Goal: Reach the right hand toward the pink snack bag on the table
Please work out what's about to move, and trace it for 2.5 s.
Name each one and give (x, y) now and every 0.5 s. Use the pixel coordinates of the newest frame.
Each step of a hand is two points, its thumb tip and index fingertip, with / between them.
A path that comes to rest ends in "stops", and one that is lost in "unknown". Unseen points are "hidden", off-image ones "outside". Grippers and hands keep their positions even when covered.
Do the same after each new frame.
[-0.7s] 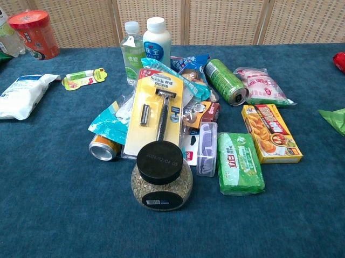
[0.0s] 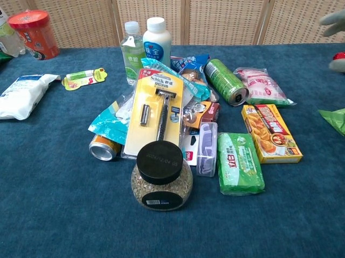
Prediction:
pink snack bag: (262, 87) (262, 87) (262, 87) (261, 87) (265, 82) (272, 73)
five-fingered robot hand: (330, 66)/(320, 22) (271, 75)/(265, 41) (260, 88)/(255, 58) (264, 96)/(258, 68) (268, 90)/(261, 65) (275, 77)/(269, 55)

